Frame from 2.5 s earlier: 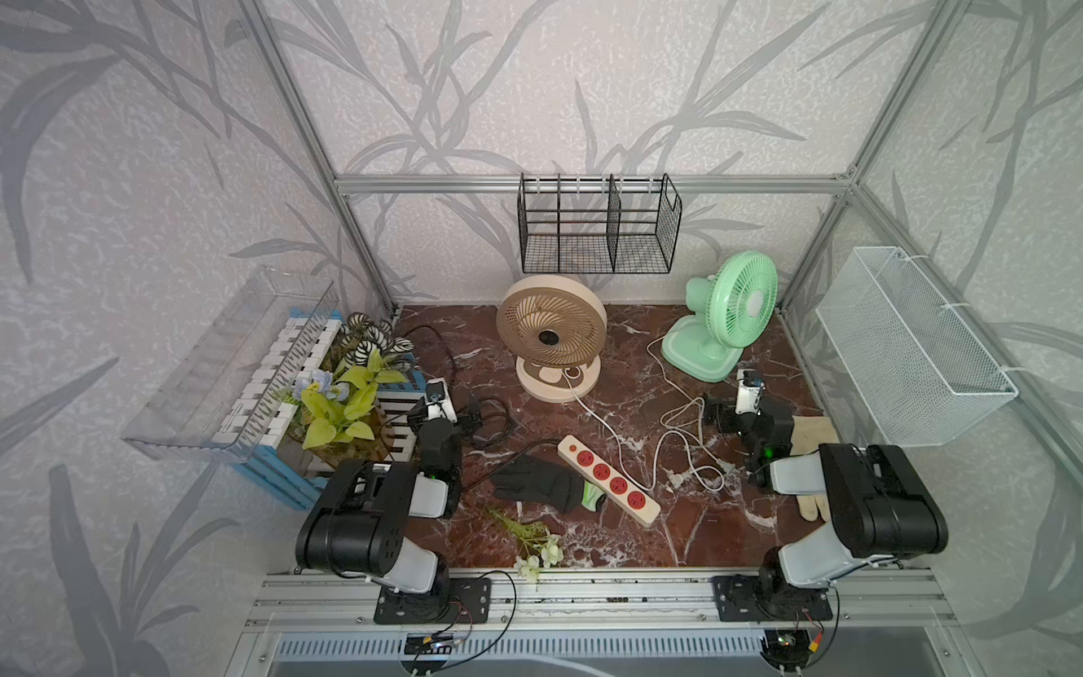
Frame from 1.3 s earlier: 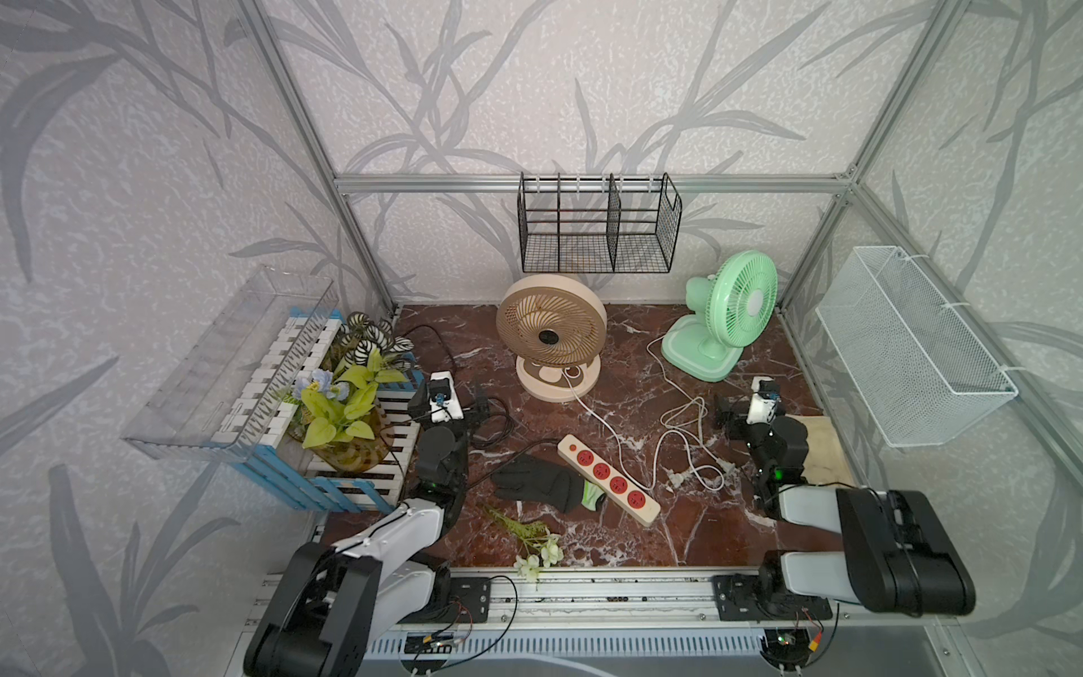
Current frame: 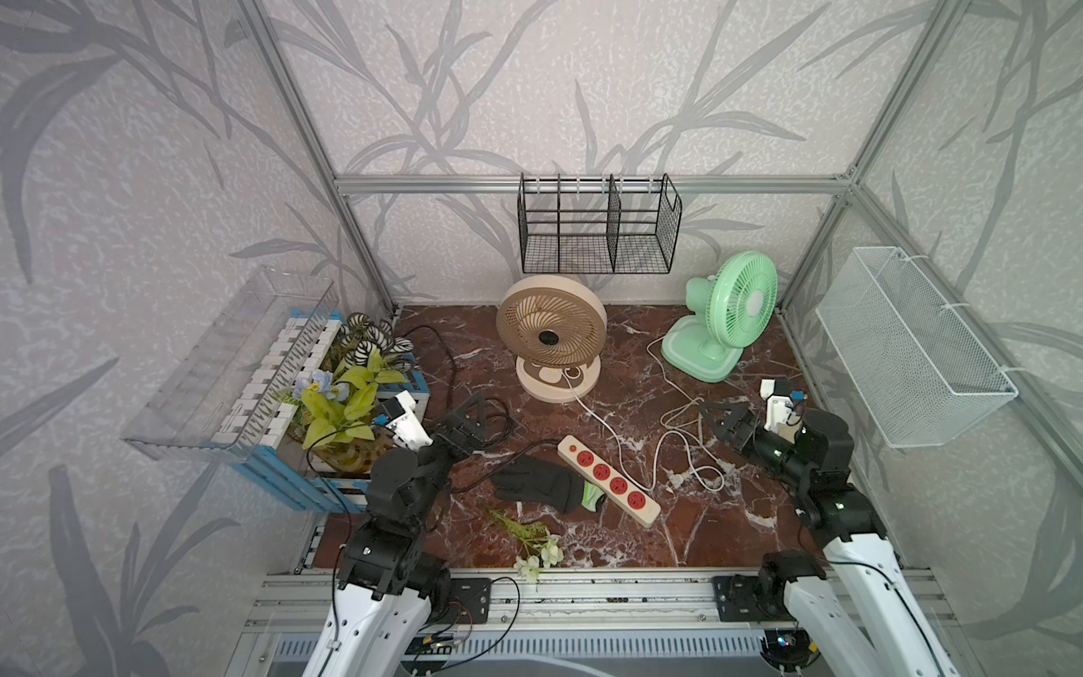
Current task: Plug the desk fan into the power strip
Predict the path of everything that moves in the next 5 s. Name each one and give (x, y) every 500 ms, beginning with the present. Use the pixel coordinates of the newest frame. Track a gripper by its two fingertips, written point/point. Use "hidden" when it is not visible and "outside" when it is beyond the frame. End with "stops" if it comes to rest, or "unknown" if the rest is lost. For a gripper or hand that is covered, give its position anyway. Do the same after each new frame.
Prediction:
beige desk fan: (552, 337) (552, 337) (552, 337) (551, 337) (543, 336) (506, 330) (499, 327) (486, 328) (476, 328) (475, 325) (477, 318)
left gripper: (460, 403)/(487, 413) (476, 407)/(500, 418) (493, 411)/(514, 424) (498, 411)/(518, 425) (501, 412)/(520, 425) (502, 413)/(521, 425) (508, 397)/(525, 410) (506, 388)/(522, 401) (498, 384)/(514, 398) (499, 381)/(515, 397) (500, 374)/(515, 389)
right gripper: (709, 420)/(738, 403) (673, 397)/(696, 381) (637, 375)/(653, 360) (614, 366)/(627, 351) (592, 359)/(602, 345) (558, 349)/(569, 335) (550, 347)/(560, 333) (539, 350)/(549, 335) (538, 352)/(550, 337) (577, 359)/(590, 344) (594, 406)/(609, 388)

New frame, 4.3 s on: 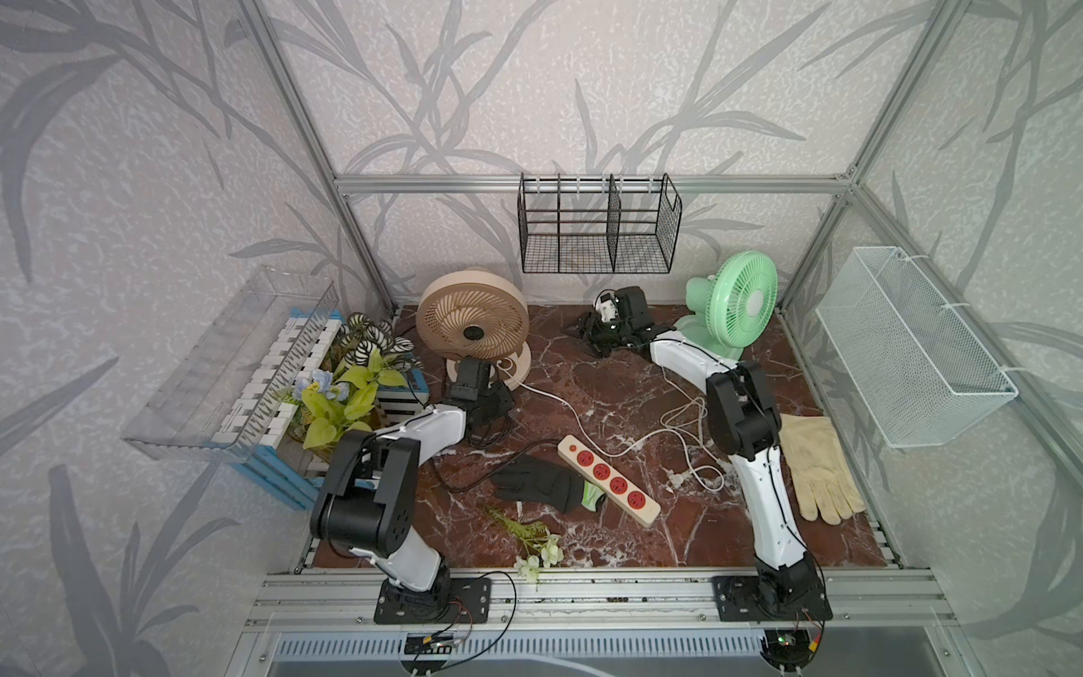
artificial flower sprig: (531, 543) (531, 543) (531, 543) (531, 543) (531, 543) (533, 541) (533, 525) (508, 509) (500, 511) stops
left gripper: (498, 384)/(514, 401) (501, 376)/(516, 391) (498, 371)/(514, 386) (502, 389)/(518, 403) (505, 445)/(518, 459) (509, 483)/(518, 497) (509, 478)/(518, 492) (491, 454)/(499, 469) (494, 422)/(506, 442) (513, 415)/(526, 436) (527, 418)/(538, 438)
right gripper: (569, 335)/(580, 320) (589, 396)/(604, 379) (602, 420)/(617, 402) (606, 452)/(620, 434) (608, 468)/(620, 449) (613, 466)/(625, 445) (618, 463)/(630, 442) (623, 460)/(635, 440) (664, 456)/(672, 435) (682, 463)/(689, 443) (685, 470)/(690, 453)

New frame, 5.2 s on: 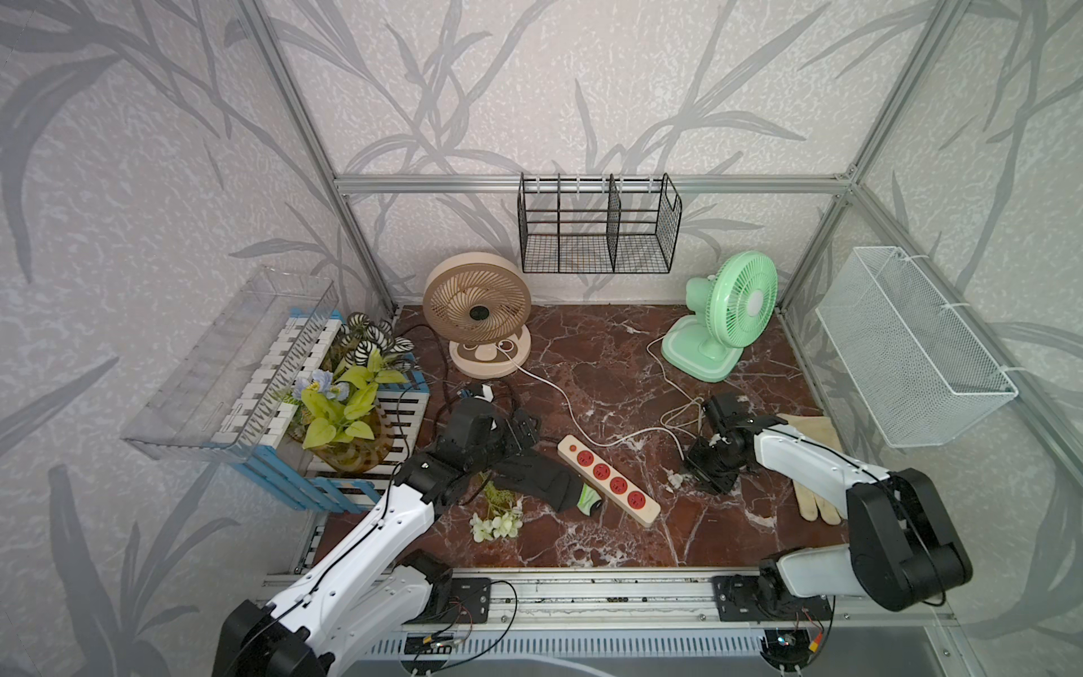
white fan plug: (677, 479) (677, 479) (670, 477) (665, 457) (643, 443) (625, 441) (619, 440) (615, 437) (608, 428) stops
left gripper: (528, 418)/(540, 438) (530, 418)/(541, 438) (535, 416)/(545, 437) (550, 421)/(558, 440) (578, 430)/(584, 444) (602, 435)/(603, 449) (613, 440)/(611, 450) (614, 439)/(611, 447) (607, 431)/(604, 440) stops
right gripper: (685, 471)/(690, 455) (684, 469)/(687, 457) (679, 464)/(680, 454) (674, 447)/(675, 440) (650, 437)/(651, 430) (632, 436)/(633, 430) (625, 435)/(627, 428) (625, 433)/(628, 424) (639, 433)/(643, 414) (641, 428)/(645, 403) (629, 428)/(633, 404)

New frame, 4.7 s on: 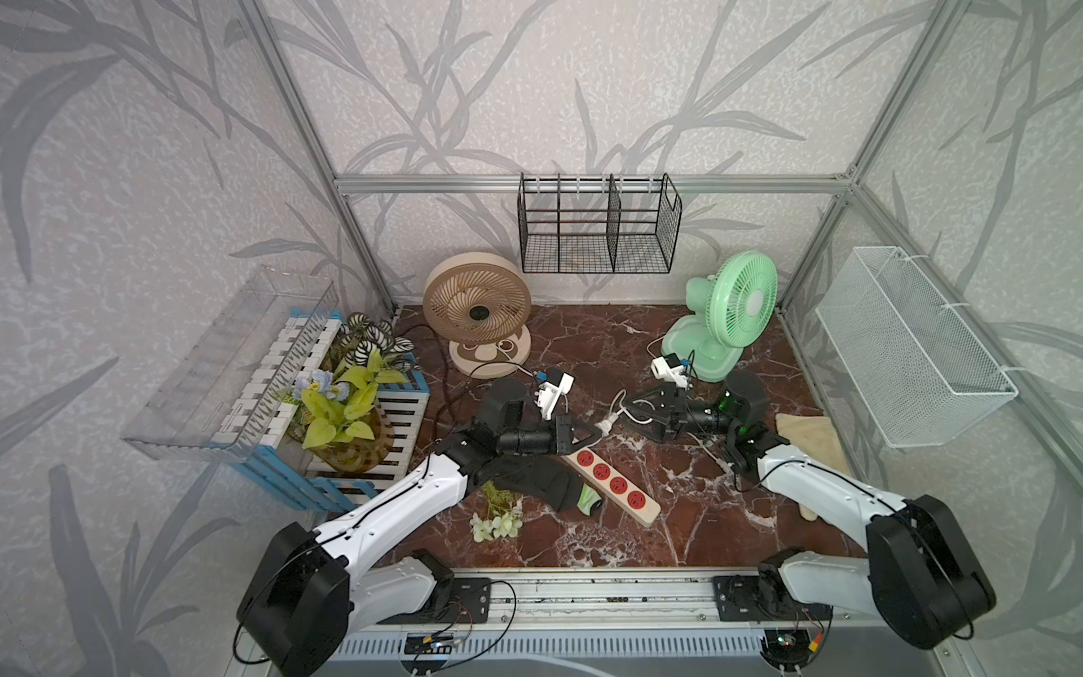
white fan plug: (604, 427) (603, 427) (602, 429) (601, 431) (603, 422) (605, 410) (607, 398) (606, 384) (611, 405) (606, 452) (599, 454)
left gripper: (601, 428)/(599, 438) (599, 427)/(597, 440) (596, 427)/(594, 443) (587, 427)/(584, 448) (582, 427)/(578, 449) (577, 428)/(572, 451) (572, 428)/(567, 452) (597, 420)/(589, 449) (580, 393)/(577, 421) (553, 393)/(553, 420) (548, 402)/(549, 427)
right gripper: (638, 425)/(641, 399) (623, 430)/(627, 407) (610, 433)/(615, 414) (608, 432)/(612, 419) (610, 421)/(612, 411) (613, 409)/(614, 399) (616, 396)/(616, 388) (613, 384)/(614, 376) (619, 405)/(619, 396) (606, 452)/(607, 443) (597, 458)/(600, 449)

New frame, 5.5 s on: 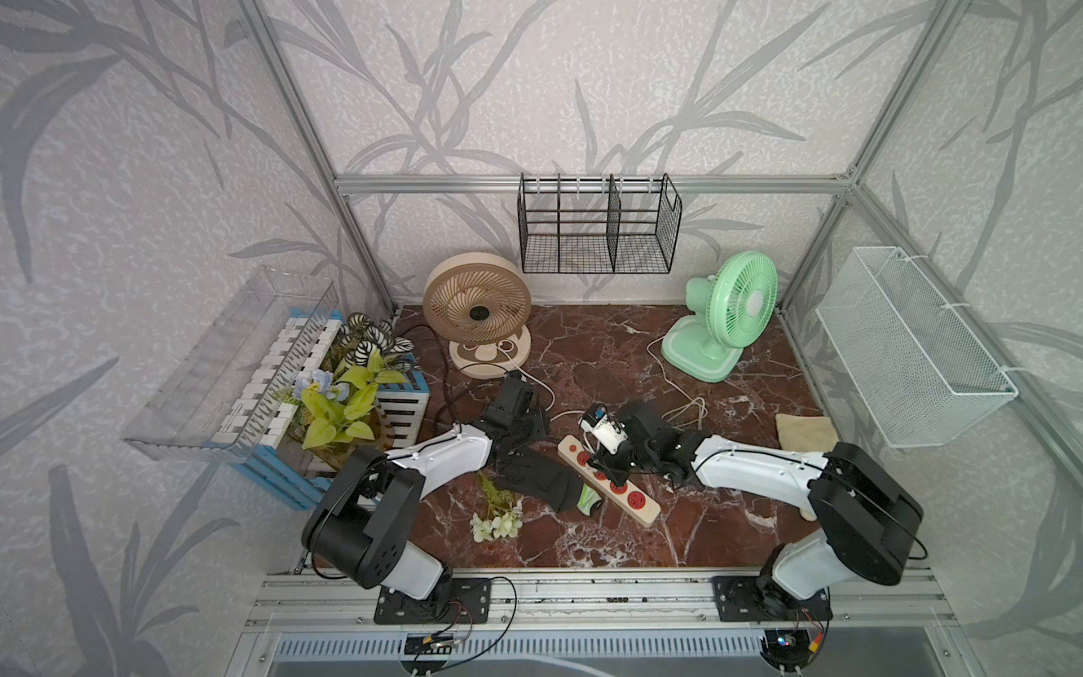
left gripper: (543, 411)/(545, 435) (536, 419)/(538, 441) (533, 422)/(537, 444) (534, 426)/(538, 448) (532, 431)/(535, 453) (530, 437)/(533, 459) (531, 439)/(535, 461) (533, 442)/(536, 464) (537, 421)/(543, 440) (535, 401)/(541, 420) (527, 398)/(532, 416)

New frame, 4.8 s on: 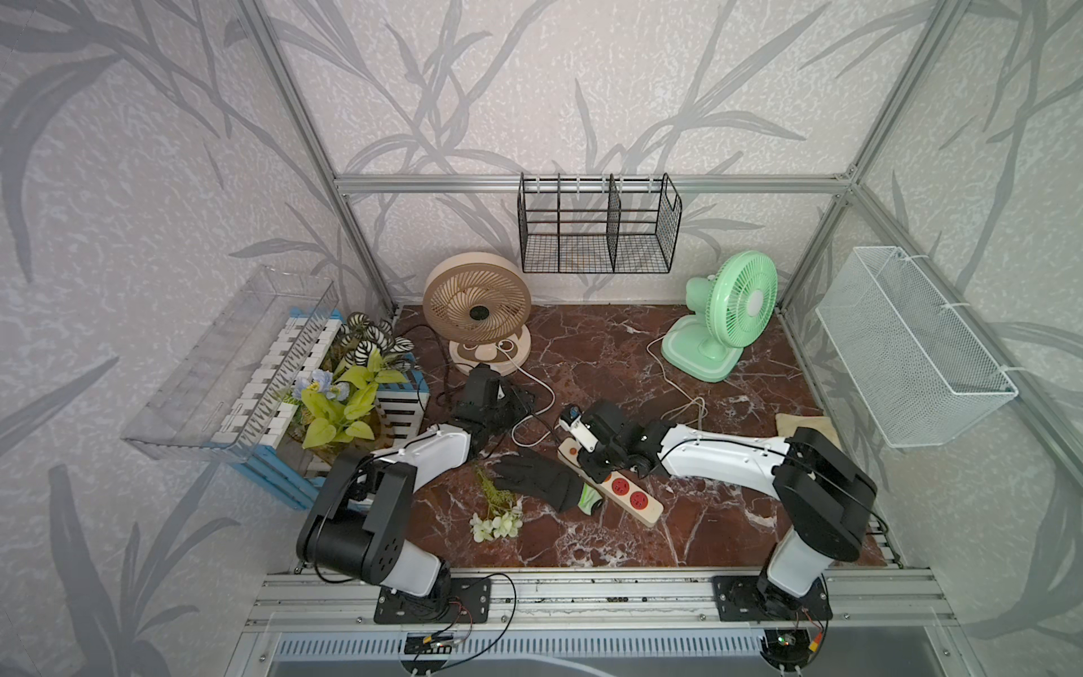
white fan plug: (585, 457) (585, 459) (585, 459) (585, 460) (586, 460) (587, 459) (585, 452) (575, 432) stops
power strip with red sockets: (611, 482) (611, 482) (611, 483) (611, 484) (611, 484) (611, 484) (611, 477) (596, 455) stops
left gripper: (528, 391)/(533, 410) (526, 410)/(531, 427) (526, 416)/(531, 432) (525, 423)/(531, 438) (525, 427)/(531, 443) (525, 428)/(531, 445) (523, 433)/(530, 449) (523, 435)/(530, 450) (531, 438)/(538, 454) (561, 470)/(566, 487) (569, 479)/(572, 496)
right gripper: (580, 464)/(587, 455) (580, 467)/(587, 459) (582, 474)/(590, 466) (583, 480)/(592, 473) (590, 490)/(602, 487) (606, 504)/(621, 513) (609, 494)/(624, 506) (591, 467)/(606, 479) (602, 455)/(616, 471) (633, 466)/(646, 486) (648, 465)/(662, 484)

